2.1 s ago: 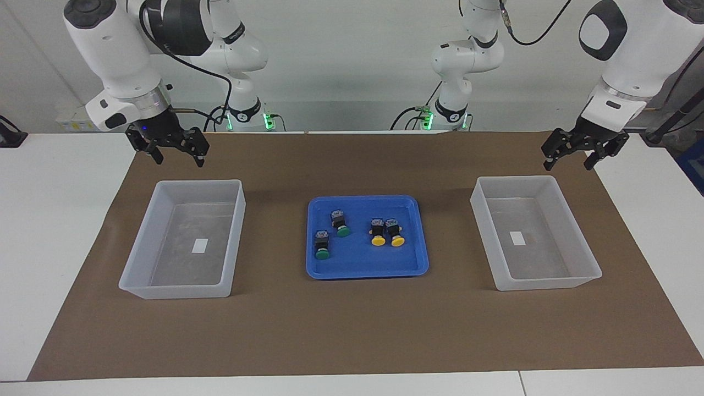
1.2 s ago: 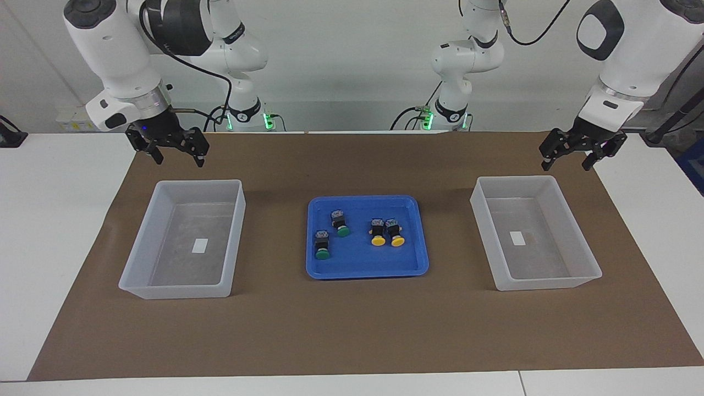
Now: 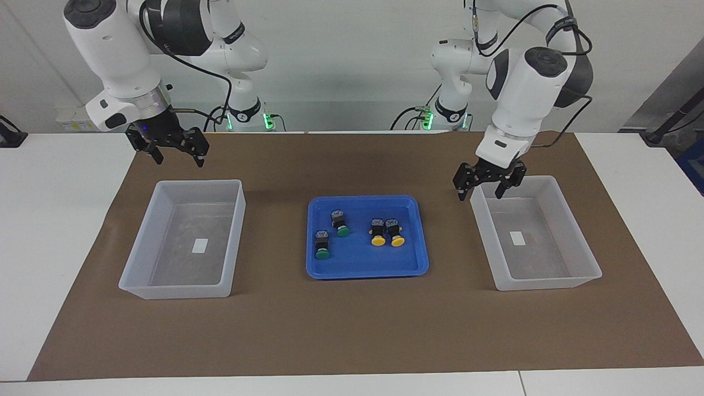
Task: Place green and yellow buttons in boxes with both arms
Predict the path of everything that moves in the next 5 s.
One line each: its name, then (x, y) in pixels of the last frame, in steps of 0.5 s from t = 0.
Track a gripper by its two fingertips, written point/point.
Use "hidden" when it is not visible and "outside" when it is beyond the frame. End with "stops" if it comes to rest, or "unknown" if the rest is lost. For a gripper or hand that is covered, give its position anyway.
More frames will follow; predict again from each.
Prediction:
yellow button: (395, 233) (395, 233) (395, 233) (395, 233) (396, 233) (400, 232) (406, 235) (454, 232) (508, 232) (531, 231) (516, 233)
robot's left gripper: (457, 204)/(489, 201) (433, 218)/(458, 216) (407, 223)/(428, 221) (392, 239)/(410, 236) (391, 242)/(407, 239) (394, 242)/(403, 241) (400, 245)/(410, 243) (450, 240)/(460, 238) (516, 239)/(527, 238) (524, 237)/(535, 237) (510, 241)/(521, 240)

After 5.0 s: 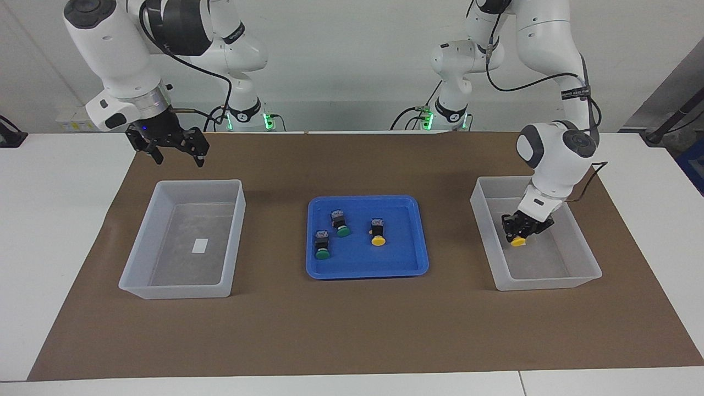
robot's left gripper: (511, 241)/(521, 240) (505, 240)/(525, 240) (524, 233)/(548, 234) (504, 231)/(526, 231) (469, 230)/(491, 229) (446, 235)/(467, 233) (427, 239)/(447, 237) (410, 239)/(429, 237) (387, 235)/(404, 232) (378, 232)/(394, 230) (368, 229)/(383, 226)
robot's right gripper: (162, 161)/(199, 164) (162, 161)/(200, 164) (172, 161)/(210, 162) (181, 165)/(219, 165) (224, 181)/(262, 179) (270, 207)/(305, 202) (297, 219)/(329, 213) (316, 221)/(345, 213) (320, 218)/(348, 209) (329, 219)/(348, 213) (325, 213)/(347, 206)

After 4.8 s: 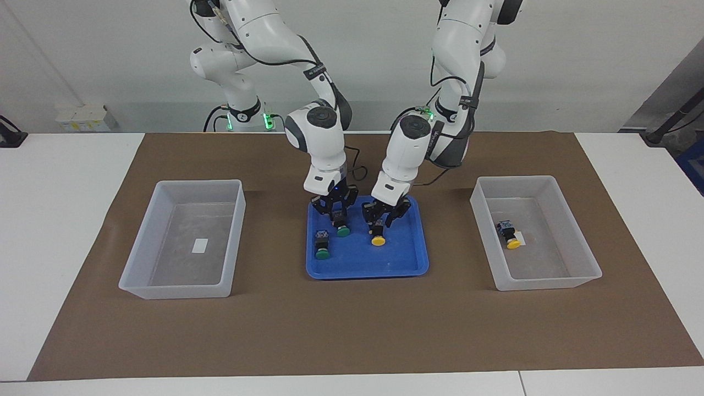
yellow button: (377, 232) (376, 232) (382, 236) (393, 243) (419, 249) (458, 250) (477, 245) (500, 243) (526, 243) (549, 243) (551, 244)
green button: (340, 223) (340, 223) (340, 223) (340, 223) (340, 223) (339, 223) (315, 213) (257, 215) (205, 237) (192, 261) (195, 268)
robot's left gripper: (371, 230)/(387, 227) (367, 231)/(381, 228) (370, 232)/(382, 230) (381, 243)/(393, 240) (404, 248)/(416, 244) (444, 245)/(457, 241) (476, 236)/(489, 234) (493, 235)/(507, 234) (514, 235)/(528, 235) (540, 238)/(555, 236) (538, 241)/(552, 239)
robot's right gripper: (332, 219)/(344, 215) (314, 209)/(343, 200) (304, 210)/(334, 202) (312, 219)/(341, 210) (325, 224)/(352, 214) (332, 225)/(344, 221) (293, 205)/(307, 203) (232, 207)/(246, 208) (205, 232)/(220, 232) (188, 256)/(203, 257) (191, 265)/(205, 264)

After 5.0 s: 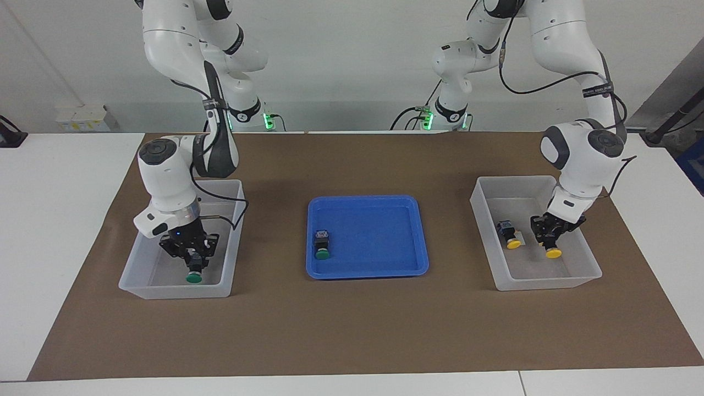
green button: (321, 244) (321, 244) (321, 244) (321, 244) (321, 244) (321, 244) (321, 244) (321, 244) (322, 244) (328, 241) (294, 232)
robot's left gripper: (539, 241)/(552, 239) (535, 241)/(553, 239) (545, 230)/(563, 229) (538, 207)/(557, 207) (530, 189)/(547, 189) (511, 173)/(532, 175) (514, 181)/(552, 182) (529, 181)/(568, 181) stops
robot's right gripper: (191, 265)/(205, 264) (175, 261)/(210, 261) (160, 221)/(200, 222) (225, 233)/(262, 231) (285, 255)/(320, 253) (304, 254)/(338, 250) (322, 252)/(354, 247) (316, 252)/(347, 246) (316, 251)/(344, 246) (327, 250)/(337, 249) (289, 240)/(301, 240)

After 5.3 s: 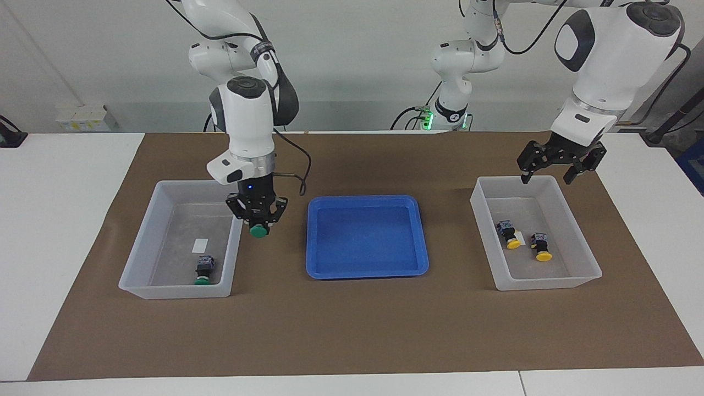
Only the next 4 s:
green button: (259, 223) (200, 227) (171, 240) (170, 264) (180, 272) stops
robot's right gripper: (255, 231)/(267, 232) (197, 233)/(210, 234) (167, 245)/(179, 247) (165, 271)/(177, 272) (170, 281)/(188, 282) (159, 259)/(195, 261) (182, 208)/(219, 211) (176, 175)/(212, 179) (167, 166)/(204, 169)

